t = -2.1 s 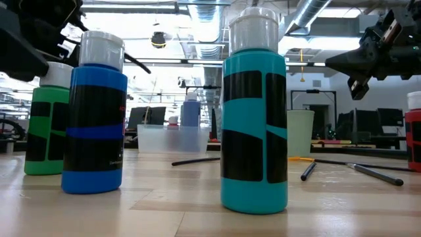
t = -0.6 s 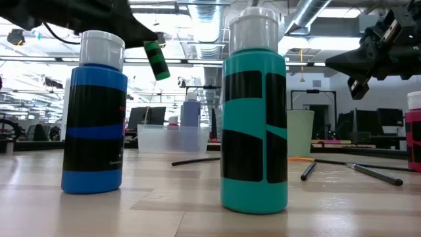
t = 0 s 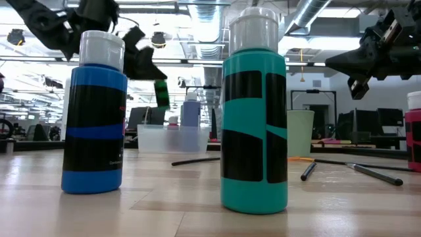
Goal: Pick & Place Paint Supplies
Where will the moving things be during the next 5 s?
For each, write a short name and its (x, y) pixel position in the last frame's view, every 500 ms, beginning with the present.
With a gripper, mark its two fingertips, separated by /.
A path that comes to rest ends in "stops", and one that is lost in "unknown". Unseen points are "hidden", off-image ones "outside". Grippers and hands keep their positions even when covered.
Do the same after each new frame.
green paint bottle: (161, 90) (159, 118) (160, 126) (159, 129) (159, 129) (159, 131) stops
robot's left gripper: (162, 79)/(166, 78) (160, 102)/(164, 102) (162, 111)/(165, 111) (161, 113)/(164, 114) (161, 114)/(165, 114) (162, 116)/(166, 116) (162, 115)/(166, 116) (161, 98)/(168, 97) (162, 47)/(166, 40) outside outside

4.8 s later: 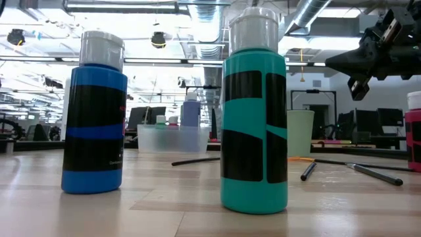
blue paint bottle: (96, 115) (96, 115) (96, 115) (96, 115) (96, 115) (96, 115) (96, 115) (129, 87) (162, 60) (160, 76) (147, 103)
robot's left gripper: outside outside outside (145, 34)/outside (141, 49)/(64, 12) (154, 59)/(90, 30) (147, 61)/(92, 36) (136, 57)/(104, 42) (177, 34)/(177, 26) (161, 57)/(167, 56) (149, 87)/(154, 86)

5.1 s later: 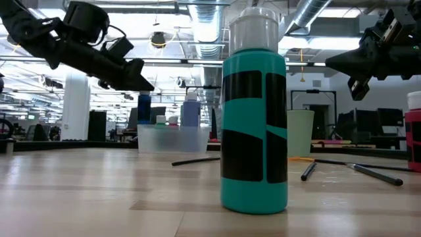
blue paint bottle: (144, 109) (145, 112) (148, 122) (149, 132) stops
robot's left gripper: (148, 88)/(153, 88) (149, 92)/(154, 92) (152, 103)/(156, 103) (151, 111)/(157, 111) (152, 110)/(158, 110) (152, 73)/(162, 70) (175, 8)/outside (214, 14)/outside (254, 33)/(236, 2) (257, 66)/(233, 40) (269, 71)/(251, 48)

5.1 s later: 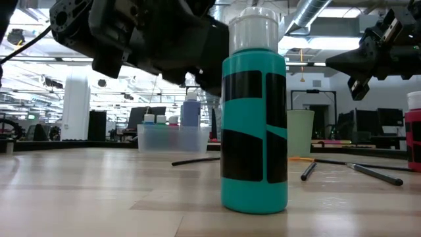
black paint bottle: hidden hidden hidden (178, 64) (175, 81) (176, 106) (177, 122) (176, 131) stops
robot's left gripper: (268, 76)/(251, 55) (265, 76)/(255, 64) (265, 62)/(263, 52) (202, 37)/(206, 33) (173, 64)/(179, 62) (179, 85)/(185, 85) (179, 103)/(185, 103) (179, 112)/(186, 113) (179, 114)/(186, 115) (179, 98)/(188, 101) (209, 17)/(212, 2)

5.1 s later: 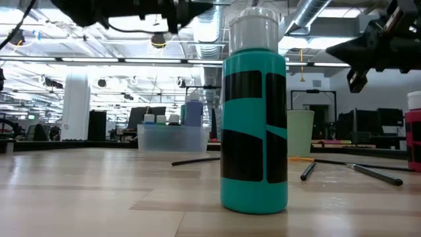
robot's left gripper: (213, 5)/outside outside outside outside outside outside outside outside outside outside outside
robot's right gripper: (326, 49)/(326, 49) outside outside (370, 40)/(361, 54) outside outside outside outside outside outside outside/(417, 129)

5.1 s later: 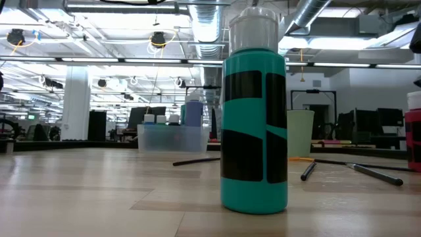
red paint bottle: (417, 132) (374, 107) (331, 82) (258, 94) (212, 107) (206, 119) (201, 132) stops
robot's left gripper: outside outside outside outside outside outside outside outside (199, 30)/(201, 17) (212, 80)/(215, 73) (213, 108)/(218, 104)
robot's right gripper: outside/(415, 128) (411, 122)/(403, 124) (328, 75)/(325, 78) (243, 84)/(245, 86) (199, 104)/(200, 105) (195, 122)/(196, 121) (199, 127)/(201, 126) (210, 79)/(212, 83) outside/(261, 13) outside outside

